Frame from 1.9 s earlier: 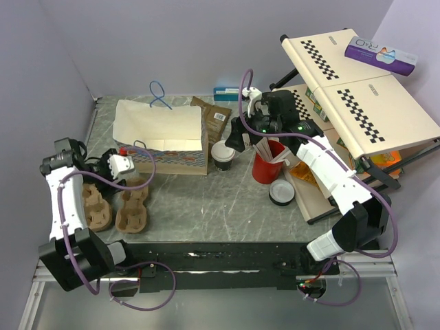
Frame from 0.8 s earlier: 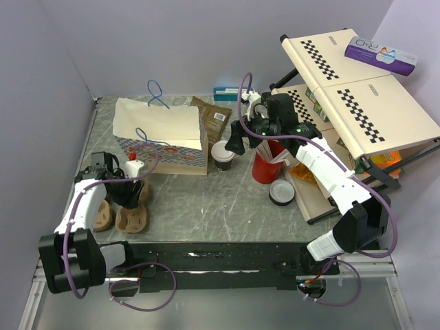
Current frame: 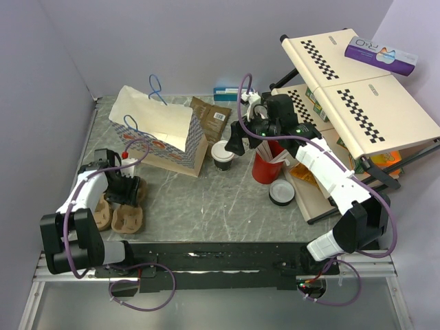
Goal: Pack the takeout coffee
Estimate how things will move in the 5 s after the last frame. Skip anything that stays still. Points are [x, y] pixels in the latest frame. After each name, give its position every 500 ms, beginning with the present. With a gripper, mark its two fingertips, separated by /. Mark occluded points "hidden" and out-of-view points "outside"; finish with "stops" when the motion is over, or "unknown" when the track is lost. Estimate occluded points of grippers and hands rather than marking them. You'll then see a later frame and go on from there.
checkered paper bag with blue handles: [159, 133] [158, 133] [158, 133] [158, 133] [158, 133] [158, 133] [158, 137] [157, 146] [153, 160] [150, 169] [150, 173]
brown pulp cup carrier: [131, 205] [129, 205] [126, 198] [106, 178] [84, 107] [92, 73] [117, 91] [123, 117] [123, 141] [128, 160] [134, 174]
robot's left gripper: [124, 203]/[135, 205] [125, 204]/[133, 205] [122, 195]/[129, 197] [96, 172]/[107, 175] [61, 107]/[75, 109] [83, 71]/[96, 77] [109, 88]/[117, 98] [110, 116]/[117, 126] [109, 136]/[116, 146] [121, 156]/[125, 166] [130, 169]/[132, 179]
robot's right gripper: [225, 148]/[240, 136] [225, 147]/[239, 135] [200, 140]/[206, 115] [160, 162]/[159, 134] [156, 101]/[167, 72] [165, 122]/[172, 98] [167, 122]/[169, 112] [161, 127]/[161, 126] [161, 130]/[161, 130] [161, 144]/[161, 144] [162, 148]/[162, 148]

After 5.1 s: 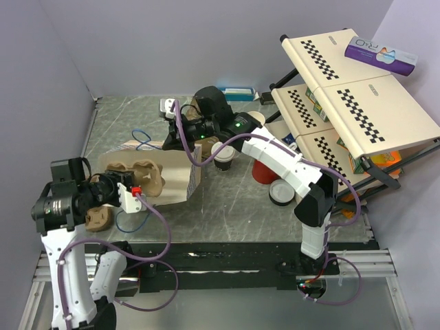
checkered paper bag with blue handles: [151, 173] [151, 178] [152, 182] [151, 185] [153, 183] [159, 178] [165, 176] [161, 172] [155, 174] [154, 172] [158, 162]
brown pulp cup carrier: [135, 177] [141, 176] [147, 175] [146, 175] [150, 174] [155, 173] [162, 175] [163, 181] [157, 176] [158, 174] [160, 172]
robot's left gripper: [133, 173]/[134, 183] [139, 169]/[139, 178] [154, 171]/[153, 180] [147, 170]/[145, 178] [151, 168]/[148, 175] [155, 166]/[153, 173] [160, 160]/[158, 173] [157, 156]/[157, 173] [154, 165]/[156, 184] [157, 173]/[159, 193] [146, 149]/[156, 174]
robot's right gripper: [162, 148]/[162, 148] [163, 157]/[163, 157] [164, 158]/[164, 158] [163, 161]/[163, 161] [163, 160]/[163, 160] [165, 161]/[165, 161] [167, 162]/[167, 162] [164, 160]/[164, 160] [159, 154]/[159, 154] [159, 154]/[159, 154] [164, 152]/[166, 147]

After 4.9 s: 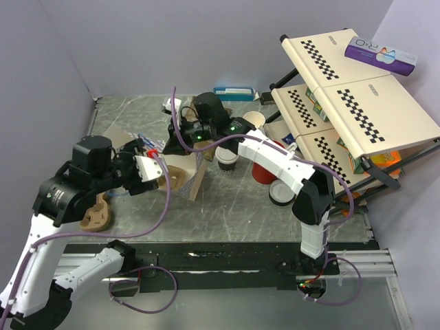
checkered paper bag with blue handles: [155, 164] [166, 156] stops
black coffee cup with white lid: [227, 157] [227, 157] [227, 157] [227, 157] [227, 157] [227, 157] [227, 157] [227, 157] [227, 159] [227, 169] [227, 181]
robot's left gripper: [147, 151]/[156, 176] [149, 138]/[163, 163] [144, 125]/[163, 148] [131, 118]/[153, 138] [126, 120]/[150, 139] [129, 121]/[152, 140] [129, 123]/[152, 142] [131, 124]/[153, 143] [131, 124]/[153, 142] [127, 109]/[150, 124] [126, 110]/[150, 124]
robot's right gripper: [163, 152]/[164, 151] [176, 135]/[184, 120] [210, 139]/[216, 116] [222, 160]/[222, 140] [225, 158]/[223, 139] [226, 160]/[224, 140] [226, 161]/[224, 143] [225, 161]/[224, 144] [226, 161]/[225, 145] [227, 165]/[226, 148] [226, 188]/[225, 171]

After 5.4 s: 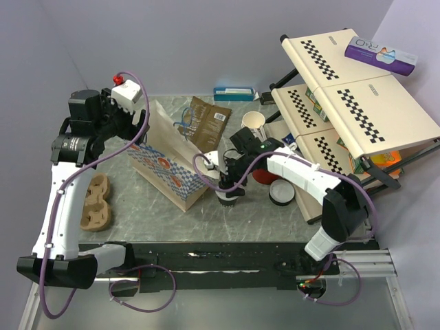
black coffee cup with white lid: [227, 190] [225, 190] [224, 188] [224, 187] [225, 187] [225, 187] [225, 188] hidden [227, 181] stops
robot's left gripper: [125, 113]/[149, 126] [125, 113]/[149, 126] [125, 113]/[148, 127] [125, 113]/[148, 127] [125, 113]/[149, 127] [126, 114]/[149, 127] [126, 120]/[150, 131] [128, 121]/[151, 133] [130, 121]/[152, 133] [131, 118]/[154, 130] [128, 116]/[151, 128]
robot's right gripper: [227, 196]/[226, 179] [225, 196]/[224, 178] [222, 194]/[222, 177] [224, 196]/[224, 174] [227, 191]/[228, 170] [232, 205]/[232, 192] [210, 206]/[210, 206] [224, 206]/[224, 206] [245, 200]/[247, 197] [221, 169]/[240, 157] [218, 173]/[241, 167]

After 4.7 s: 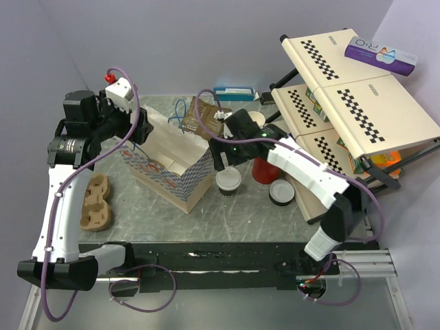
black coffee cup with white lid: [228, 181] [228, 181] [228, 181] [228, 181] [229, 181] [230, 182] [231, 181] [227, 177] [223, 172] [200, 132] [178, 129]
robot's left gripper: [129, 115]/[153, 126] [126, 117]/[150, 129] [125, 120]/[149, 132] [124, 121]/[148, 132] [124, 121]/[148, 132] [124, 120]/[148, 132] [116, 93]/[142, 106] [126, 89]/[139, 112] [147, 108]/[151, 129] [121, 99]/[142, 113] [114, 119]/[129, 123]
robot's right gripper: [216, 168]/[237, 160] [218, 174]/[240, 169] [217, 177]/[239, 172] [218, 178]/[239, 173] [220, 179]/[240, 173] [221, 180]/[239, 173] [228, 181]/[243, 167] [230, 188]/[237, 168] [229, 179]/[236, 157] [213, 143]/[222, 117] [185, 135]/[194, 113]

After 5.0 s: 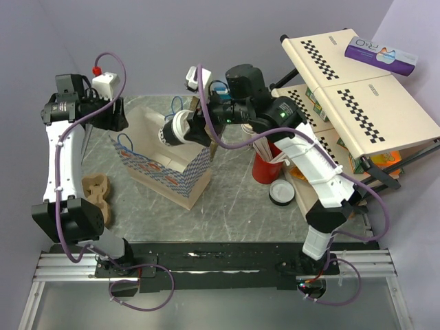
checkered paper bag with blue handles: [164, 156] [168, 157] [174, 156] [182, 160] [183, 154] [183, 150] [181, 149] [171, 150] [160, 155] [143, 175] [144, 194]
brown pulp cup carrier: hidden hidden [173, 170] [174, 162] [168, 154] [165, 152] [163, 151] [160, 154] [156, 161] [143, 176] [140, 190]
black coffee cup with white lid: [177, 129] [180, 133] [184, 146] [190, 149] [194, 148] [189, 153] [186, 155] [186, 169] [183, 168] [177, 174] [177, 177]
robot's left gripper: [115, 121]/[129, 124] [131, 126]/[132, 126] [136, 121]/[136, 121] [146, 116]/[146, 116] [151, 118]/[151, 118] [148, 123]/[148, 123] [146, 126]/[146, 126] [142, 136]/[142, 136] [134, 154]/[134, 154] [111, 128]/[138, 142] [128, 132]/[148, 154]
robot's right gripper: [184, 136]/[194, 114] [184, 139]/[194, 117] [190, 155]/[198, 132] [194, 154]/[204, 130] [198, 158]/[208, 134] [192, 161]/[203, 136] [187, 164]/[200, 142] [189, 181]/[199, 161] [186, 177]/[195, 156] [182, 185]/[188, 162] [179, 186]/[185, 163]

